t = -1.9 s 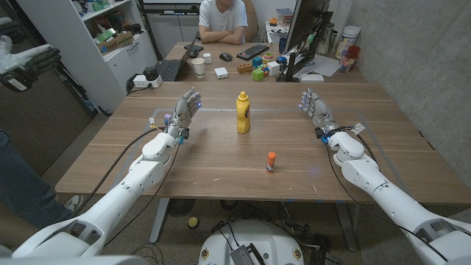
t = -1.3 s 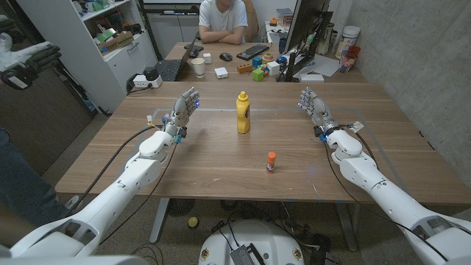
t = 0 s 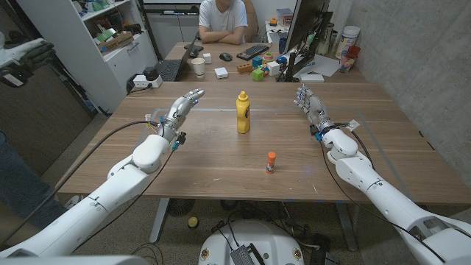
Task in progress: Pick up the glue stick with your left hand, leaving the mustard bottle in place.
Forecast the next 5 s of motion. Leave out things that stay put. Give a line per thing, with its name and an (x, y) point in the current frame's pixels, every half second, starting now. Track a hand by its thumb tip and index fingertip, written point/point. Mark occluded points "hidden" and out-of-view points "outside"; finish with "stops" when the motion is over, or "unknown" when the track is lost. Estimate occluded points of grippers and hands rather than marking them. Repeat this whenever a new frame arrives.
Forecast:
left robot hand: (204, 92)/(199, 89) (208, 94)/(201, 89) (213, 98)/(205, 91) (220, 104)/(212, 94) (227, 110)/(219, 98) (232, 115)/(225, 103) (238, 120)/(232, 106) (246, 126)/(240, 110) (253, 130)/(249, 114) (258, 133)/(255, 116) (263, 136)/(261, 118)
right robot hand: (298, 89)/(303, 85) (297, 89)/(302, 85) (296, 89)/(301, 84) (295, 88)/(300, 84) (295, 88)/(300, 83) (295, 86)/(300, 82) (295, 84)/(299, 80) (294, 83)/(299, 78) stops
gloved human hand: (0, 34)/(45, 40) (0, 33)/(45, 39) (0, 33)/(44, 38) (0, 32)/(44, 38) (0, 31)/(43, 36) (0, 29)/(43, 34) (0, 28)/(42, 33) (0, 27)/(42, 31) stops

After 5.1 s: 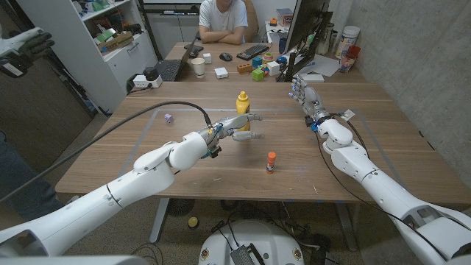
left robot hand: (263, 136)/(262, 119) (267, 140)/(266, 121) (269, 145)/(269, 124) (270, 149)/(271, 128) (272, 152)/(274, 131) (274, 155)/(277, 135) (274, 159)/(278, 139) (273, 162)/(279, 143) (273, 164)/(280, 144) stops
gloved human hand: (0, 25)/(40, 29) (0, 24)/(35, 27) (0, 22)/(32, 24) (0, 20)/(30, 21) (0, 20)/(30, 20) (0, 20)/(29, 19) (0, 20)/(29, 19) (0, 20)/(29, 19) (0, 20)/(30, 19) (0, 21)/(33, 21) (0, 21)/(34, 22)

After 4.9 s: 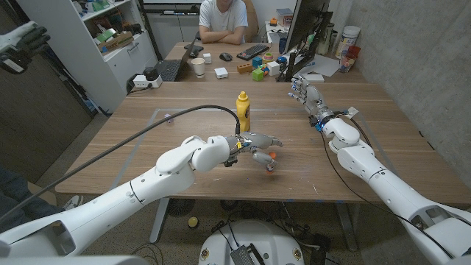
orange-capped glue stick: (271, 163) (269, 160) (268, 157) (267, 155) (267, 153) (267, 154) (266, 151) (265, 146) (263, 141) (263, 132) (258, 124)
left robot hand: (272, 167)/(283, 145) (269, 165)/(279, 150) (267, 162)/(277, 153) (268, 160)/(276, 152) (269, 158)/(275, 152) (268, 158)/(275, 152) (267, 156)/(274, 151) (266, 151)/(273, 146) (265, 146)/(272, 142) (263, 138)/(272, 133) (259, 131)/(266, 127)
gloved human hand: (0, 21)/(35, 22) (0, 21)/(34, 21) (0, 21)/(34, 21) (0, 21)/(34, 21) (0, 21)/(35, 21) (0, 20)/(34, 20) (0, 20)/(33, 20) (0, 19)/(32, 18) (0, 18)/(29, 16) stops

